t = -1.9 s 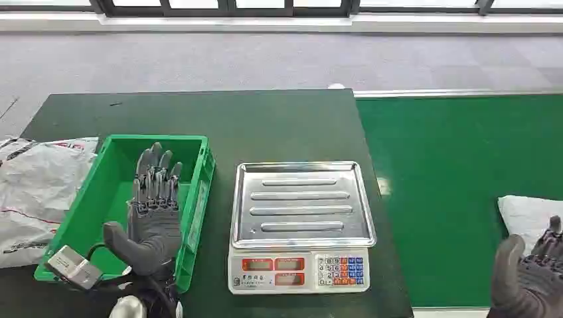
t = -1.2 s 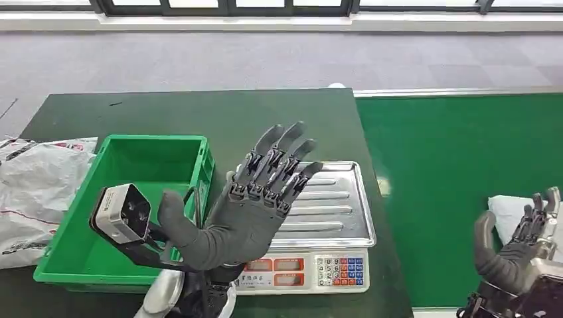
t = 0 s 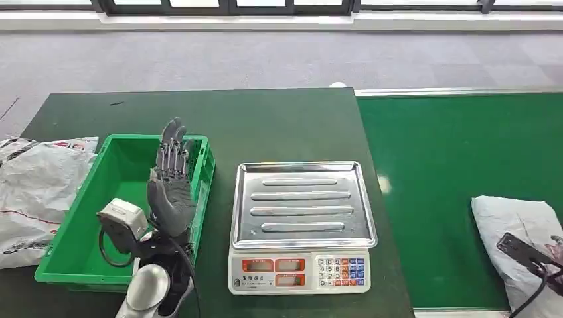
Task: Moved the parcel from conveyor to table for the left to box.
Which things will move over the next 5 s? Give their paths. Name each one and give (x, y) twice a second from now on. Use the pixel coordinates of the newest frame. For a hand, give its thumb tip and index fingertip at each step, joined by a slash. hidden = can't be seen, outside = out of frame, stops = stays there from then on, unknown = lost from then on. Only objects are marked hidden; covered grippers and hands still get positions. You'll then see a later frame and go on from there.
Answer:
grey plastic mailer parcel: (523, 255) (518, 256) (510, 256) (502, 256) (493, 256) (485, 256) (479, 258) (470, 259) (462, 260) (457, 260) (453, 260)
left robot hand: (154, 184)/(171, 123) (137, 206)/(144, 146) (126, 216)/(132, 152) (121, 220)/(127, 157) (125, 214)/(130, 154) (127, 216)/(132, 157) (131, 211)/(137, 153) (135, 205)/(142, 150) (135, 206)/(141, 151) stops
right robot hand: (530, 256)/(555, 237) outside outside outside outside (493, 229)/(515, 203) (480, 245)/(500, 225) (465, 259)/(483, 244) (458, 258)/(474, 245) (456, 255)/(469, 243) (453, 253)/(466, 243)

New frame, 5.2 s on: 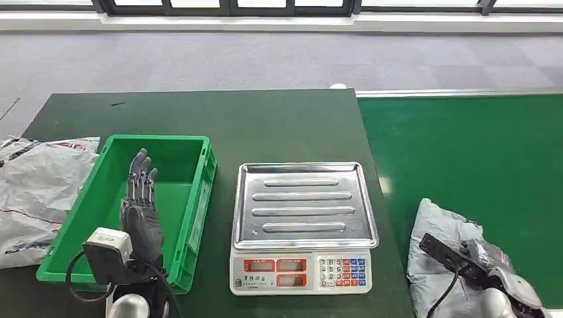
grey plastic mailer parcel: (451, 260) (464, 250) (472, 228) (470, 186) (443, 127) (394, 115) (325, 145) (293, 169) (276, 185) stops
left robot hand: (133, 210)/(139, 155) (126, 218)/(132, 160) (118, 222)/(126, 164) (124, 218)/(132, 161) (138, 209)/(145, 155) (148, 205)/(157, 153) (162, 193)/(173, 145) (172, 185)/(185, 141) (179, 180)/(193, 140) (199, 180)/(204, 135) (229, 180)/(222, 130)
right robot hand: (452, 252)/(464, 242) (472, 232)/(484, 216) (490, 215)/(504, 198) (494, 168)/(507, 151) (470, 101)/(481, 82) (414, 83)/(422, 62) (335, 113)/(339, 94) (295, 148)/(292, 127) (269, 181)/(262, 153) (283, 195)/(302, 155) (320, 209)/(373, 158)

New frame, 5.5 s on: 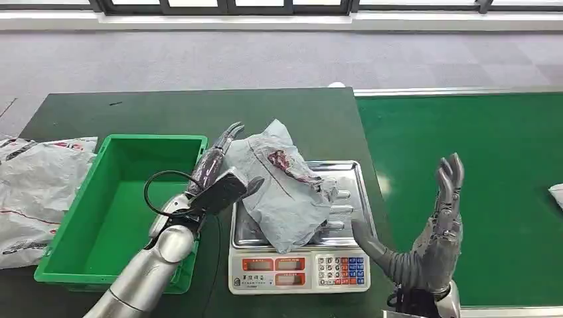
grey plastic mailer parcel: (281, 186) (281, 187) (287, 187) (293, 185) (290, 184) (236, 149) (181, 113) (128, 93) (135, 114) (157, 161) (160, 178)
long grey parcel with red print: (559, 195) (556, 199) (553, 204) (551, 208) (548, 213) (546, 217) (543, 221) (540, 227) (536, 232) (533, 236) (529, 240)
left robot hand: (259, 181)/(239, 125) (267, 197)/(267, 152) (278, 200)/(283, 162) (283, 199)/(289, 173) (283, 197)/(285, 174) (216, 162)/(209, 137) (148, 127)/(134, 100) (89, 112)/(68, 80) (101, 122)/(84, 95) (135, 168)/(124, 147) (122, 185)/(110, 162)
right robot hand: (357, 222)/(444, 162) (359, 222)/(447, 160) (347, 211)/(434, 145) (344, 218)/(426, 151) (342, 220)/(425, 152) (352, 222)/(440, 156) (361, 225)/(456, 161) (370, 226)/(467, 167) (367, 226)/(461, 165) (350, 229)/(428, 162) (376, 219)/(427, 162)

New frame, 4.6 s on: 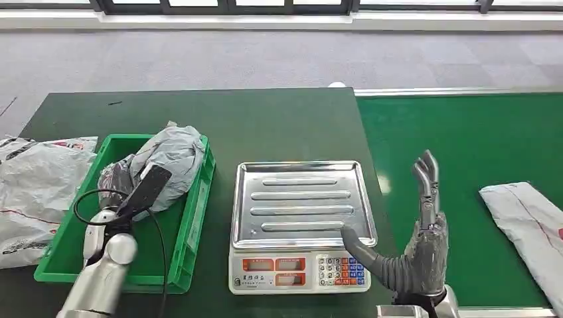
grey plastic mailer parcel: (161, 171) (159, 180) (157, 189) stops
long grey parcel with red print: (532, 237) (529, 240) (525, 243) (520, 245) (514, 246) (507, 247) (495, 246) (478, 242) (472, 241) (455, 225) (430, 188)
left robot hand: (142, 178)/(132, 159) (117, 187)/(105, 163) (93, 195)/(77, 166) (92, 199)/(83, 163) (97, 201)/(82, 165) (104, 202)/(84, 170) (110, 200)/(90, 168) (114, 199)/(95, 166) (115, 199)/(99, 167) (107, 214)/(90, 180) (107, 214)/(92, 179)
right robot hand: (346, 230)/(420, 162) (384, 216)/(429, 162) (422, 201)/(438, 162) (504, 246)/(530, 230) (524, 255)/(546, 245) (526, 264)/(548, 261) (507, 270)/(529, 260) (487, 264)/(506, 252) (470, 263)/(485, 252) (458, 246)/(468, 232) (444, 215)/(455, 197)

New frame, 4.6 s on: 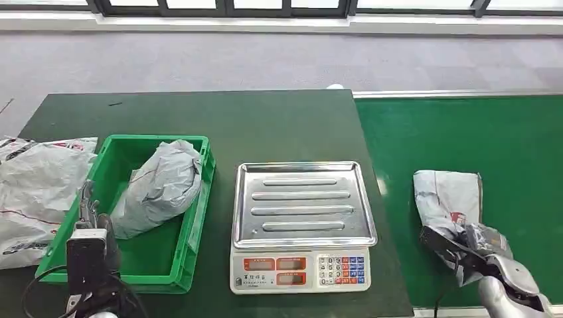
long grey parcel with red print: (451, 221) (425, 180) (398, 139) (371, 98) (316, 148) (272, 188) (272, 193) (273, 196) (274, 198) stops
left robot hand: (105, 218)/(87, 183) (108, 213)/(94, 178) (112, 209)/(101, 173) (115, 205)/(107, 169) (125, 199)/(118, 165) (132, 194)/(126, 163) (133, 195)/(127, 164) (135, 197)/(127, 160) (136, 199)/(126, 152) (138, 201)/(124, 144) (189, 201)/(174, 140)
right robot hand: (456, 242)/(464, 227) (441, 208)/(453, 189) (426, 175)/(441, 152) (411, 142)/(429, 115) (356, 176)/(371, 153) (312, 205)/(323, 180) (308, 210)/(315, 167) (316, 217)/(331, 162) (332, 225)/(362, 162) (349, 234)/(392, 162) (354, 236)/(409, 160)

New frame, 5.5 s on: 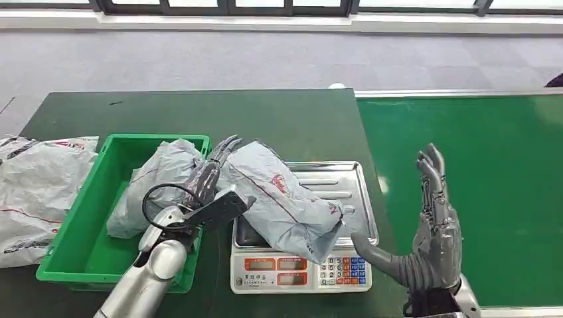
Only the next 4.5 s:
long grey parcel with red print: (276, 199) (276, 199) (278, 202) (281, 206) (281, 208) (282, 211) (282, 213) (285, 219) (286, 222) (286, 223)
left robot hand: (252, 200)/(236, 137) (251, 201)/(238, 139) (259, 210)/(263, 165) (259, 217)/(274, 177) (258, 220)/(275, 181) (257, 223)/(275, 184) (257, 227)/(276, 187) (255, 234)/(281, 193) (264, 229)/(283, 207) (271, 208)/(280, 198)
right robot hand: (356, 236)/(421, 157) (355, 234)/(421, 155) (348, 227)/(412, 144) (346, 221)/(408, 139) (345, 220)/(407, 139) (344, 222)/(406, 141) (344, 225)/(405, 144) (345, 225)/(406, 145) (347, 226)/(408, 149) (351, 232)/(414, 151)

